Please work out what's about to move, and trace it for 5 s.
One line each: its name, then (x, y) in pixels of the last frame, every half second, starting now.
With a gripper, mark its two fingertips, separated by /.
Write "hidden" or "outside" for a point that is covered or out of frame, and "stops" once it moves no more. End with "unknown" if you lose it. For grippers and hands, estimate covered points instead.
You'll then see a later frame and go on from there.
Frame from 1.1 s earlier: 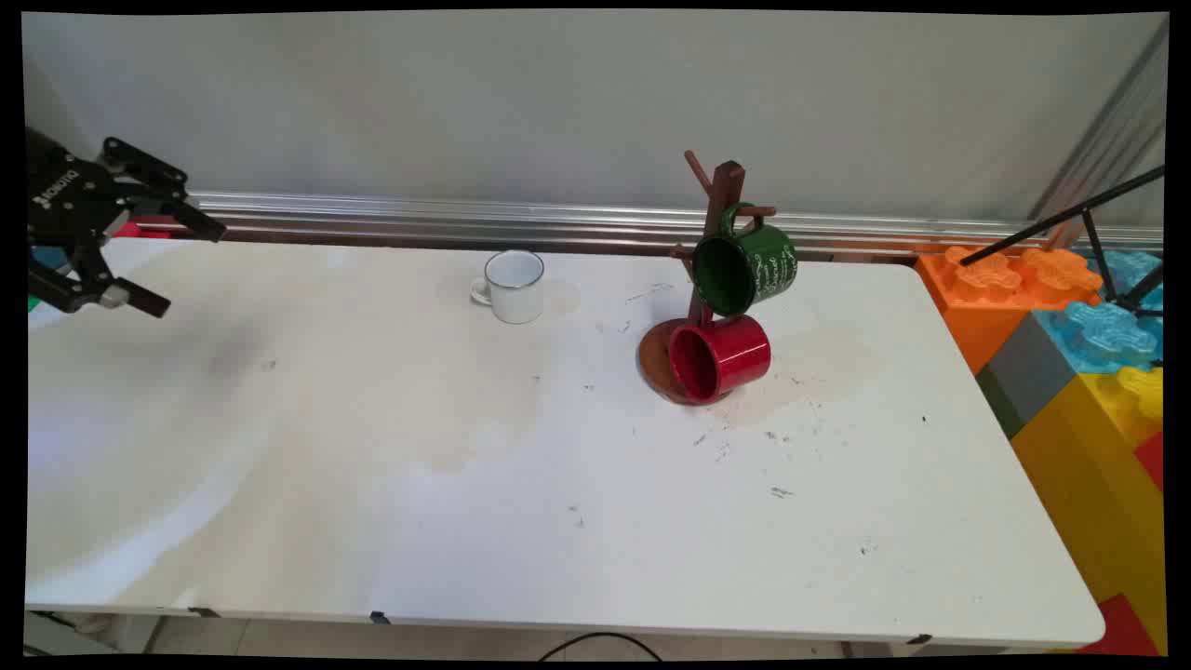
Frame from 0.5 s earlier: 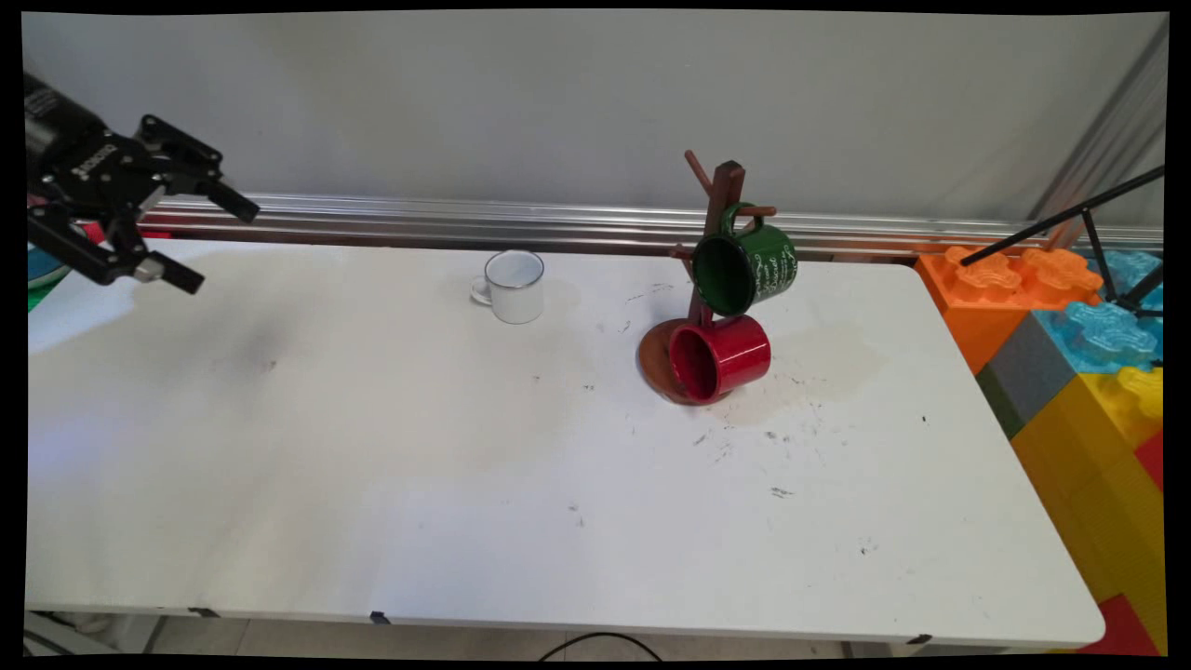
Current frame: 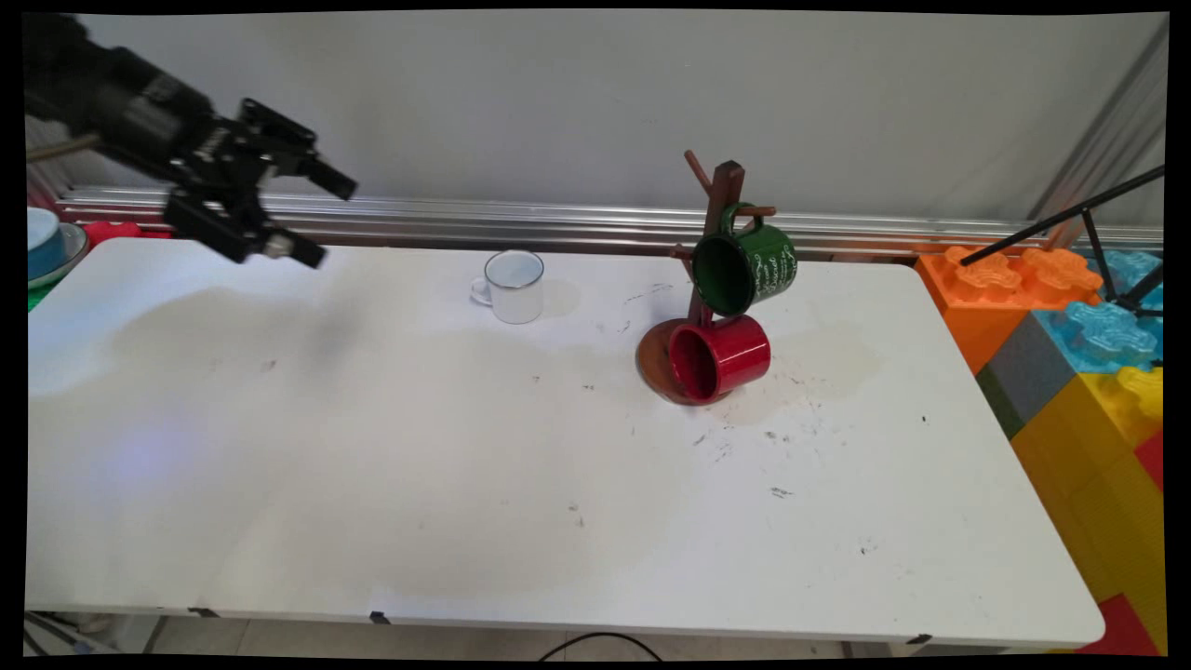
green patterned mug: (744, 266) (744, 266) (744, 266) (744, 266) (744, 266) (744, 266) (744, 266) (744, 266) (750, 265) (761, 263) (767, 258)
black robot gripper: (320, 259)/(352, 190) (451, 275)/(446, 219) (575, 268)/(549, 216) (676, 272)/(635, 225) (720, 282)/(670, 236) (760, 293)/(701, 247) (800, 303)/(733, 259) (810, 301)/(741, 267) (798, 295)/(748, 273) (780, 287)/(764, 276) (787, 284)/(770, 273)

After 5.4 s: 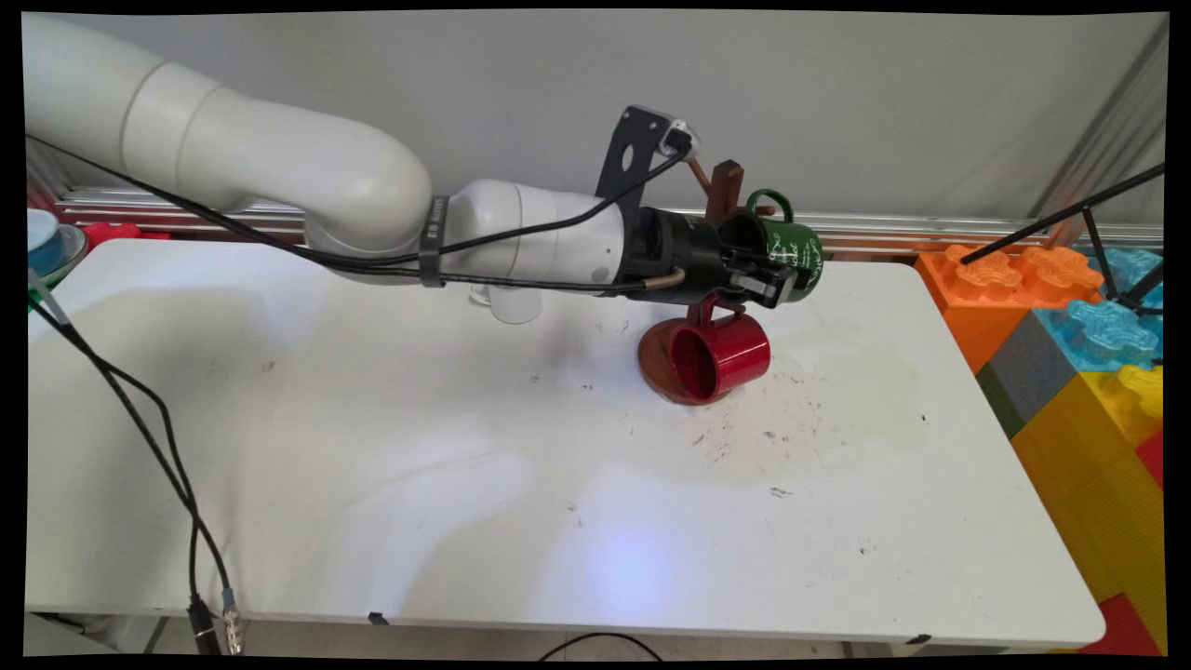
green patterned mug: (772, 255) (769, 256) (759, 256) (723, 256) (671, 265) (607, 276) (557, 287) (527, 301) (517, 317) (514, 334) (521, 352)
black robot gripper: (793, 281)/(776, 270) (785, 284)/(770, 271) (771, 288)/(757, 272) (729, 296)/(720, 278) (670, 305)/(665, 288) (601, 311)/(599, 294) (547, 318)/(548, 304) (516, 328)/(520, 316) (506, 342)/(511, 331) (503, 358)/(509, 347) (509, 373)/(516, 359)

